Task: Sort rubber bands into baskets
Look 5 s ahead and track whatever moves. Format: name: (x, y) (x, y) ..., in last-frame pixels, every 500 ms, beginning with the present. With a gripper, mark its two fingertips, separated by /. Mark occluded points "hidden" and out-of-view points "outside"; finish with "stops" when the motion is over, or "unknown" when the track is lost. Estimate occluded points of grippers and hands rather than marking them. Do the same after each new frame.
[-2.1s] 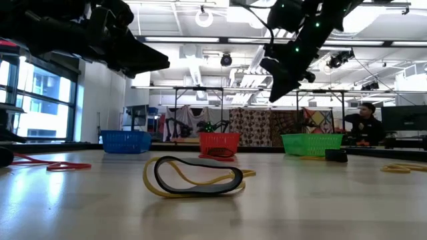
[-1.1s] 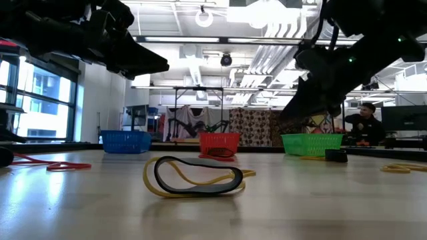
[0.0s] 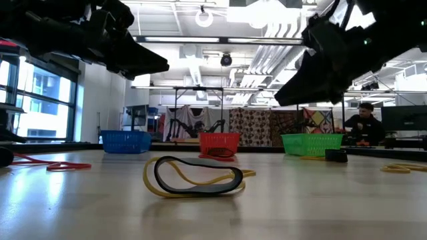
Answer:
wide black rubber band: (198, 175) (198, 175) (198, 175) (198, 175) (198, 175) (199, 175) (200, 172) (210, 154) (220, 112) (217, 115) (218, 135)
yellow rubber band: (197, 179) (197, 179) (197, 179) (197, 179) (197, 179) (198, 178) (198, 178) (199, 179) (210, 186) (217, 192) (217, 192)
robot's left gripper: (168, 68)/(167, 64) (168, 68)/(167, 64) (167, 72)/(165, 69) (161, 84)/(158, 82) (161, 84)/(158, 81) (161, 85)/(158, 82) (145, 87)/(136, 83) (141, 85)/(130, 81) (141, 88)/(130, 83) (154, 95)/(149, 93) (158, 94)/(156, 93)
robot's right gripper: (276, 99)/(280, 104) (261, 57)/(262, 64) (235, 48)/(235, 63) (220, 91)/(232, 107) (217, 126)/(221, 128) (215, 163)/(215, 162) (225, 169)/(224, 169) (228, 148)/(228, 148) (228, 93)/(228, 93) (210, 104)/(210, 104) (217, 124)/(217, 124)

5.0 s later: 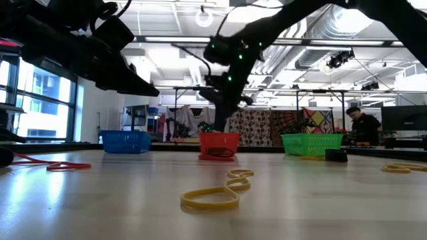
red rubber band: (48, 163) (48, 163) (48, 163) (48, 163) (48, 163) (48, 163) (48, 163) (48, 163) (48, 163) (56, 154) (75, 146)
robot's left gripper: (158, 94)/(156, 93) (158, 95)/(156, 93) (159, 102)/(156, 102) (159, 94)/(156, 93) (156, 85)/(154, 84) (131, 81)/(129, 80) (60, 105)/(58, 104) (56, 145)/(40, 146) (61, 167)/(47, 170) (54, 163)/(53, 163) (107, 106)/(107, 106)
robot's right gripper: (217, 124)/(217, 124) (223, 133)/(223, 133) (217, 121)/(219, 121) (202, 111)/(203, 111) (204, 90)/(204, 90) (222, 87)/(222, 87) (234, 82)/(234, 82) stops

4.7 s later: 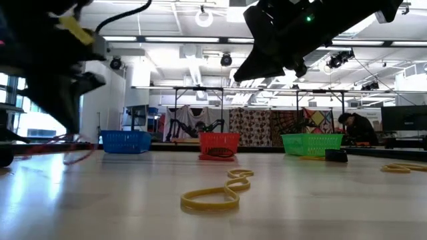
red rubber band: (61, 149) (84, 144) (107, 140) (129, 135) hidden hidden hidden hidden hidden hidden hidden
robot's left gripper: (76, 133)/(76, 133) (121, 96)/(121, 96) (133, 95)/(133, 95) (134, 122)/(134, 122) (131, 138)/(131, 138) (137, 129)/(139, 130) (145, 112)/(146, 112) (155, 87)/(155, 86) (154, 74)/(152, 73) (155, 84)/(153, 83) (169, 98)/(169, 97)
robot's right gripper: (236, 79)/(236, 79) (236, 80)/(236, 80) (236, 81)/(236, 81) (236, 81)/(236, 81) (236, 81)/(236, 81) (236, 81)/(236, 81) (238, 84)/(238, 84) (249, 95)/(250, 95) (306, 113)/(308, 115) (348, 130)/(348, 130) (413, 161)/(409, 154)

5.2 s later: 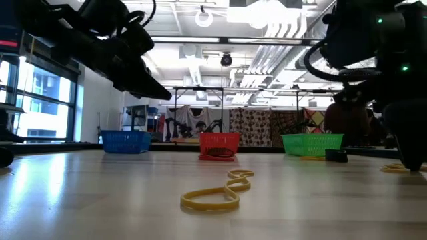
yellow rubber band: (410, 168) (394, 168) (382, 168) (382, 168) (371, 164) (312, 142) (288, 121) (296, 121) (295, 121) (302, 125) hidden
robot's left gripper: (170, 97)/(170, 97) (174, 94)/(174, 93) (178, 75)/(178, 75) (181, 88)/(181, 88) (188, 97)/(188, 96) (186, 99)/(186, 99) (186, 104)/(186, 104) (191, 96)/(191, 96) stops
robot's right gripper: (416, 175)/(412, 168) (366, 158)/(366, 158) (327, 135)/(327, 135) (366, 158)/(367, 154) (363, 173)/(363, 172) (300, 135)/(300, 135) (282, 106)/(282, 106) (293, 108)/(293, 108) (295, 110)/(295, 110) (300, 111)/(300, 111) (311, 134)/(311, 134)

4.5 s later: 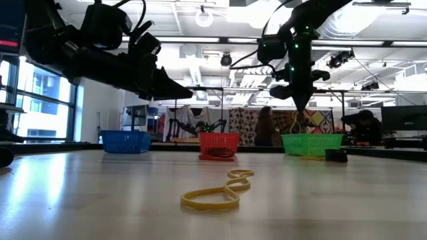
robot's left gripper: (192, 95)/(192, 95) (192, 95)/(192, 95) (192, 95)/(192, 95) (192, 95)/(192, 95) (184, 96)/(184, 96) (154, 96)/(154, 96) (114, 98)/(114, 98) (28, 85)/(28, 85) outside outside outside
robot's right gripper: (300, 111)/(300, 111) (311, 134)/(311, 134) (311, 151)/(311, 151) (308, 147)/(310, 147) (286, 120)/(290, 119) (245, 111)/(245, 111) (226, 100)/(226, 100) (222, 81)/(222, 81) (219, 76)/(219, 76) (223, 82)/(223, 82) (233, 94)/(233, 94)

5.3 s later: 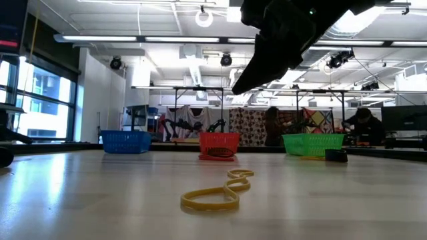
wide black rubber band: hidden hidden hidden hidden hidden (19, 69) (107, 84) (188, 98) (205, 106) (209, 121) (212, 132)
robot's left gripper: outside outside outside outside outside outside (142, 78)/(142, 78) (200, 89)/(200, 89) (207, 102)/(207, 102) (216, 118)/(216, 118) (213, 132)/(213, 132)
robot's right gripper: (236, 93)/(236, 93) (241, 89)/(241, 89) (242, 89)/(242, 89) (243, 91)/(243, 91) (243, 91)/(243, 91) (242, 90)/(242, 90) (241, 88)/(241, 88) (233, 80)/(233, 80) (224, 90)/(224, 90) (219, 103)/(219, 103) (219, 103)/(219, 103)

